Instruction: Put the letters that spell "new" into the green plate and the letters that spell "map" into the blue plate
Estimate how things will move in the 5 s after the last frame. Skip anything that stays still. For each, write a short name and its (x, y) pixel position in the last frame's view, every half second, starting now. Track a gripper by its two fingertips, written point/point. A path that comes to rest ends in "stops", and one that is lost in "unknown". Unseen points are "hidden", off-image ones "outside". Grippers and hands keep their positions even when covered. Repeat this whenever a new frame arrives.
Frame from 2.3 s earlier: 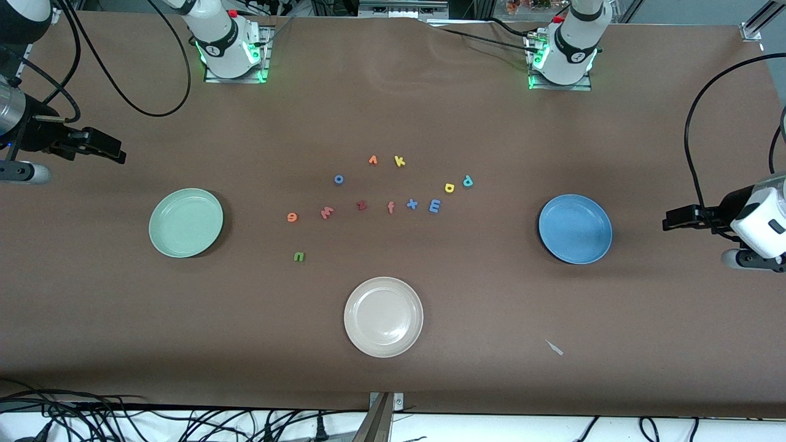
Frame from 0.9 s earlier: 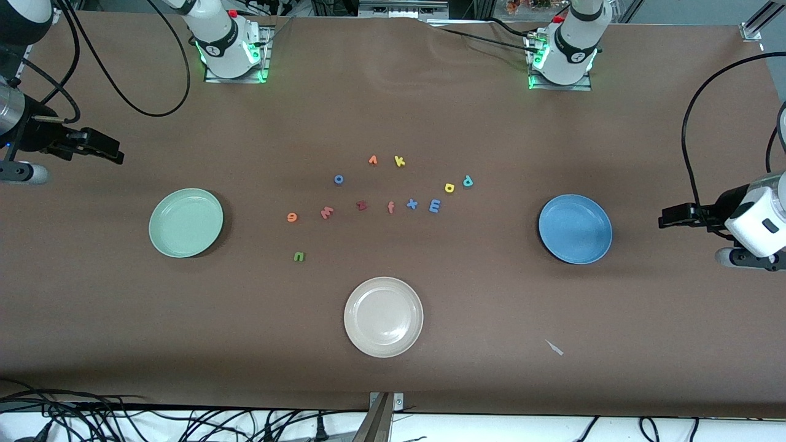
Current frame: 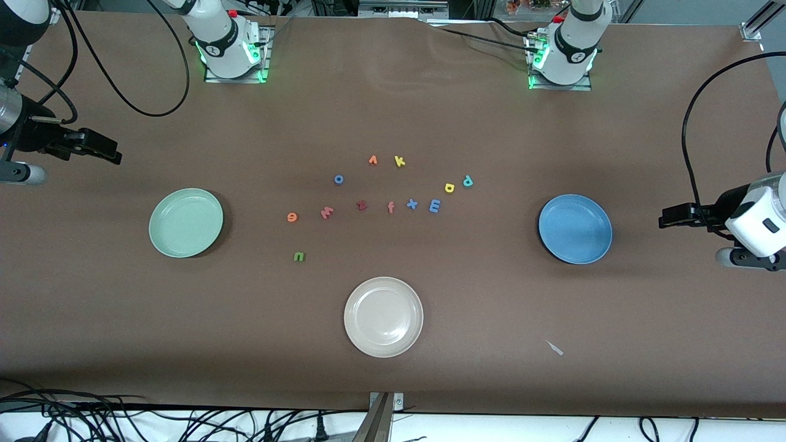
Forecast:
robot's left gripper: (661, 223)/(706, 227) (661, 223)/(706, 227) (661, 223)/(706, 227) (661, 223)/(706, 226) (661, 223)/(706, 226) (662, 223)/(707, 226) (663, 223)/(708, 226) (664, 223)/(708, 226) (659, 217)/(703, 221) (598, 210)/(639, 213) (529, 202)/(565, 201)
robot's right gripper: (72, 156)/(118, 160) (72, 156)/(118, 160) (72, 156)/(118, 160) (72, 156)/(118, 160) (72, 156)/(118, 160) (72, 156)/(118, 160) (72, 156)/(118, 160) (72, 156)/(118, 160) (72, 156)/(118, 160) (72, 156)/(118, 160) (87, 164)/(132, 167)

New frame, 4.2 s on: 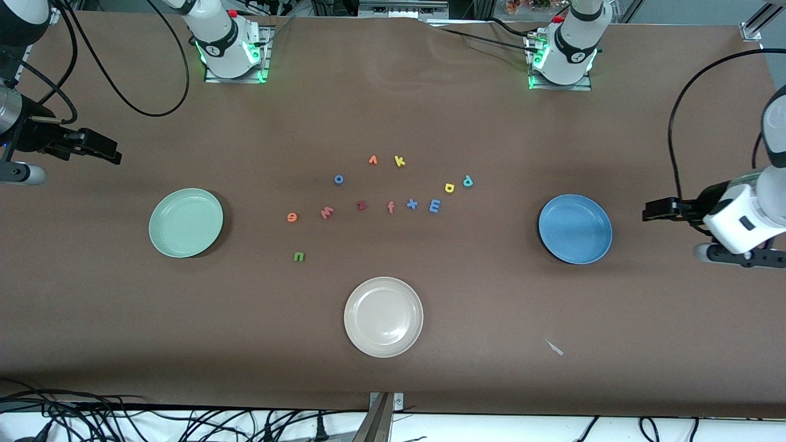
robot's left gripper: (642, 216)/(686, 220) (567, 205)/(606, 207) (509, 204)/(543, 201) (485, 199)/(515, 187) (475, 202)/(500, 184) (464, 193)/(485, 173) (461, 188)/(480, 171) stops
robot's right gripper: (72, 156)/(118, 160) (74, 157)/(120, 161) (111, 173)/(154, 174) (167, 201)/(206, 205) (221, 210)/(256, 217) (261, 205)/(291, 213) (273, 207)/(302, 215) (276, 211)/(304, 219) (279, 212)/(304, 219) (284, 214)/(300, 218) (287, 217)/(296, 220)

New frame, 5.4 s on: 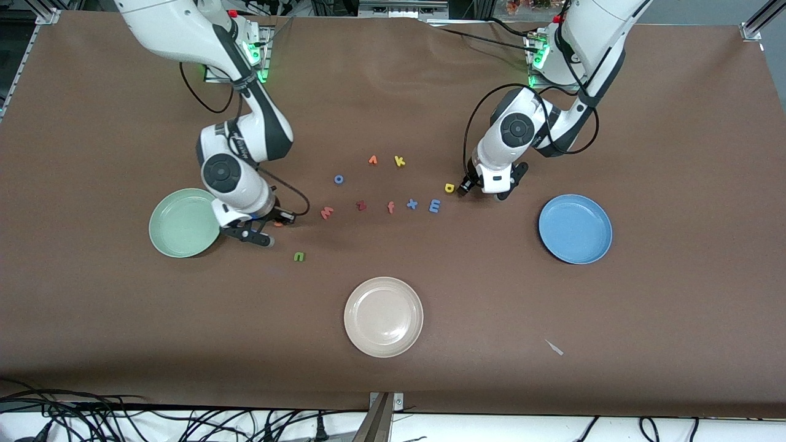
orange letter e: (278, 222) (230, 220) (185, 220) (189, 224) hidden hidden (193, 226) stops
robot's left gripper: (461, 190)/(473, 173) (459, 188)/(471, 174) (460, 188)/(469, 176) (461, 188)/(470, 177) (465, 186)/(470, 179) (471, 196)/(477, 189) (507, 219)/(513, 212) (563, 220)/(572, 215) (550, 217)/(566, 208) (528, 219)/(556, 204) (462, 207)/(490, 192)
robot's right gripper: (275, 219)/(284, 222) (226, 217)/(236, 218) (179, 219)/(189, 219) (174, 219)/(202, 219) (212, 227)/(244, 231) (255, 240)/(286, 248) (280, 247)/(309, 257) (287, 249)/(314, 258) (293, 252)/(309, 257) (296, 254)/(304, 256) (286, 252)/(295, 255)

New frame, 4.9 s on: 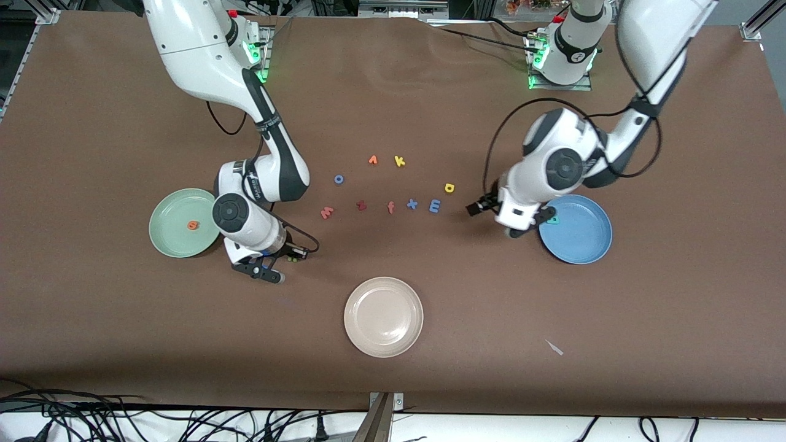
green letter n: (292, 257) (248, 240) (219, 226) (197, 215) (197, 215) (198, 215) (198, 215) (198, 215) (198, 215) (198, 215) hidden
robot's left gripper: (473, 209)/(501, 194) (444, 200)/(470, 186) (444, 197)/(469, 184) (442, 194)/(465, 182) (439, 191)/(460, 180) (442, 191)/(455, 183) (444, 191)/(452, 186) (456, 202)/(465, 197) (519, 224)/(528, 218) (586, 221)/(596, 217) (577, 219)/(590, 214)
robot's right gripper: (290, 253)/(298, 256) (245, 237)/(254, 238) (196, 212)/(205, 211) (183, 213)/(206, 213) (222, 213)/(250, 224) (289, 210)/(311, 229) (314, 210)/(333, 233) (314, 202)/(332, 224) (321, 206)/(332, 219) (324, 210)/(330, 216) (263, 210)/(272, 214)

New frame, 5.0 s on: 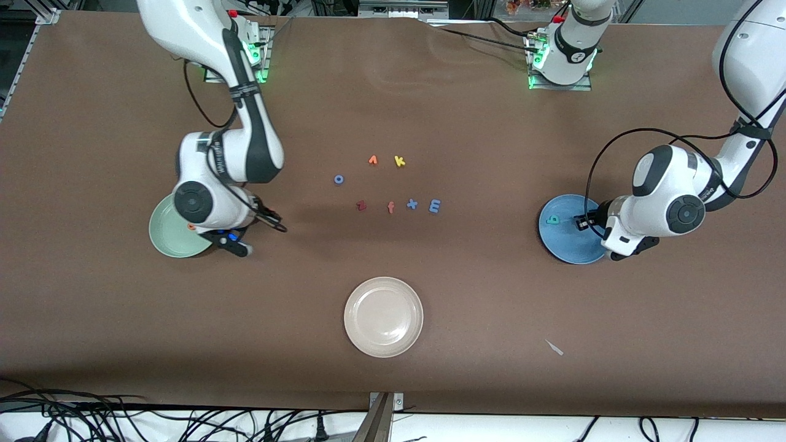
robot's left gripper: (577, 219)/(590, 214) (541, 222)/(571, 211) (451, 206)/(482, 198) (427, 206)/(457, 200) (425, 205)/(452, 201) (425, 209)/(451, 206) (427, 211)/(444, 208) (426, 210)/(442, 207) (427, 209)/(437, 207) (452, 235)/(462, 231) (543, 243)/(554, 239)
robot's right gripper: (264, 210)/(272, 214) (214, 208)/(224, 210) (181, 205)/(192, 205) (177, 198)/(212, 200) (201, 191)/(238, 196) (209, 191)/(247, 192) (162, 180)/(203, 181) (105, 149)/(151, 153) (93, 155)/(139, 160) stops

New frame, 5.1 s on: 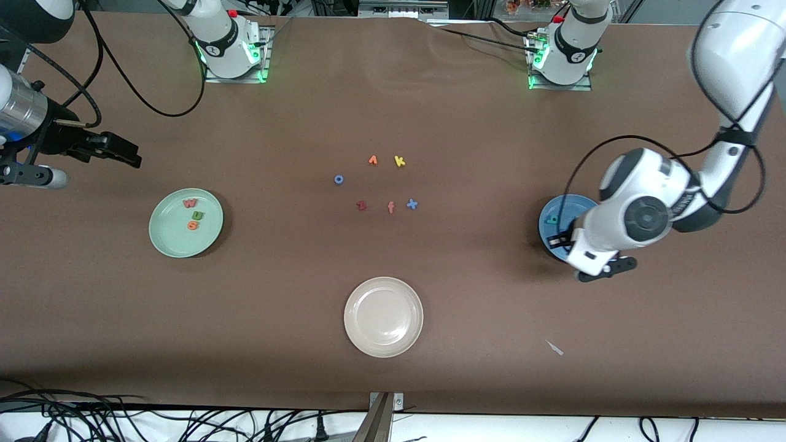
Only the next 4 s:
robot's left gripper: (557, 240)/(568, 237) (568, 230)/(579, 229) (574, 242)/(597, 238) (629, 270)/(667, 259) (662, 260)/(706, 249) (671, 257)/(714, 253) (657, 242)/(705, 242) (663, 245)/(712, 245) (656, 246)/(705, 247)

